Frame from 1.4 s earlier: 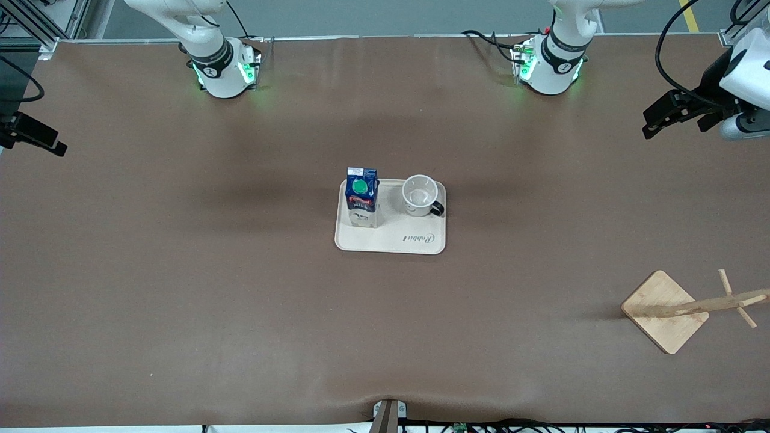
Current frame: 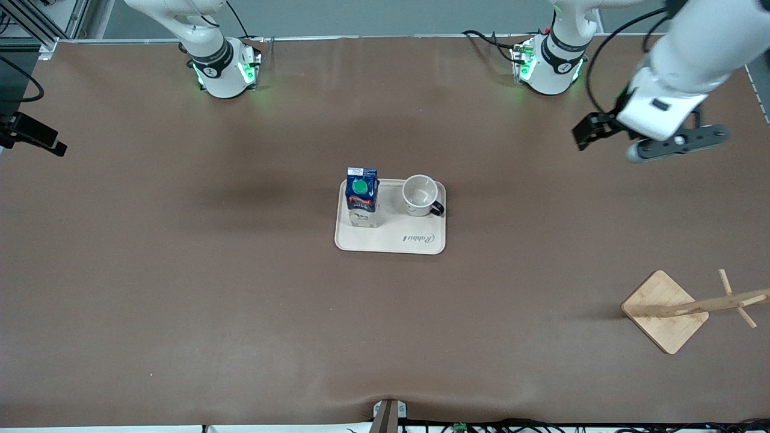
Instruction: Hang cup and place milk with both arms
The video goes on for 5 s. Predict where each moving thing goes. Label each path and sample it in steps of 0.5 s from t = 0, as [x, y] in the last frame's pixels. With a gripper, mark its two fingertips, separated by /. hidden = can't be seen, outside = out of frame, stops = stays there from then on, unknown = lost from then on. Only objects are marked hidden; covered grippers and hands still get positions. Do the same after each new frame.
white smiley mug: [421, 195] [421, 195] [421, 195] [421, 196] [420, 200] [420, 203] [439, 224] [526, 238] [604, 243] [667, 242] [695, 251]
robot's left gripper: [580, 146]/[626, 136] [504, 165]/[540, 149] [453, 184]/[478, 163] [430, 189]/[448, 169] [425, 189]/[437, 175] [428, 191]/[430, 189] [450, 209]/[452, 208] [541, 223]/[544, 222] [624, 231]/[627, 230] [696, 233]/[699, 233] [725, 241]/[728, 241]
robot's right gripper: [16, 144]/[63, 151] [16, 145]/[64, 152] [16, 145]/[63, 152] [16, 145]/[63, 152] [15, 145]/[62, 152] [16, 145]/[63, 153] [30, 150]/[77, 156] [98, 161]/[144, 159] [167, 172]/[211, 168] [251, 187]/[292, 187] [308, 187]/[347, 188]

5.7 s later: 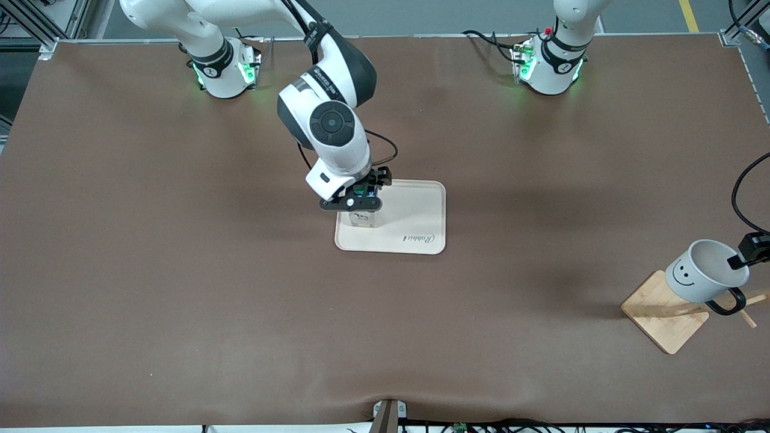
white smiley mug: [707, 273] [719, 273] [727, 280] [728, 314] [720, 300] [721, 299] [725, 311] [723, 306] [720, 298] stops
blue and white milk carton: [362, 197] [363, 201] [347, 204] [266, 202] [177, 213] [149, 217] [155, 214] [159, 211] stops
robot's left gripper: [732, 265]/[735, 265] [744, 264]/[747, 264] [748, 263]/[751, 263] [735, 262]/[760, 261] [706, 231]/[745, 226] [675, 206]/[720, 197] [655, 192]/[705, 184] [638, 166]/[689, 158] [637, 146]/[687, 138] [647, 145]/[698, 140] [650, 145]/[702, 140]
robot's right gripper: [343, 186]/[378, 186] [347, 188]/[379, 188] [337, 193]/[365, 195] [245, 188]/[274, 193] [139, 206]/[165, 210] [126, 211]/[150, 213] [130, 210]/[154, 212] stops

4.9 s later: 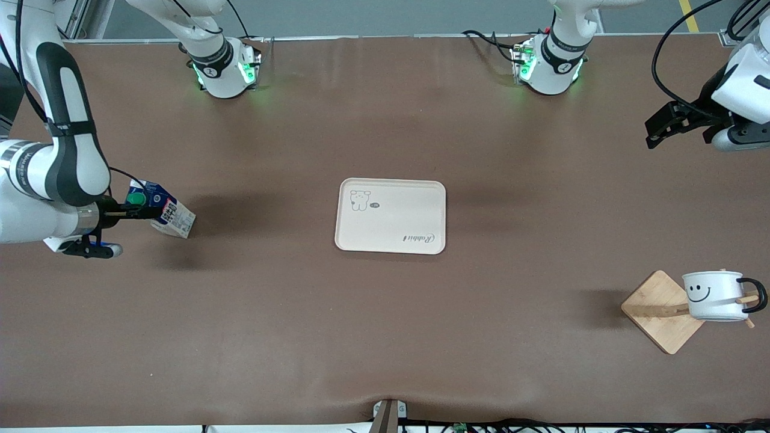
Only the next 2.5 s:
robot's right gripper: [128, 207]/[159, 209] [129, 206]/[160, 208] [118, 212]/[151, 214] [60, 235]/[101, 236] [19, 170]/[67, 169] [47, 117]/[99, 115]

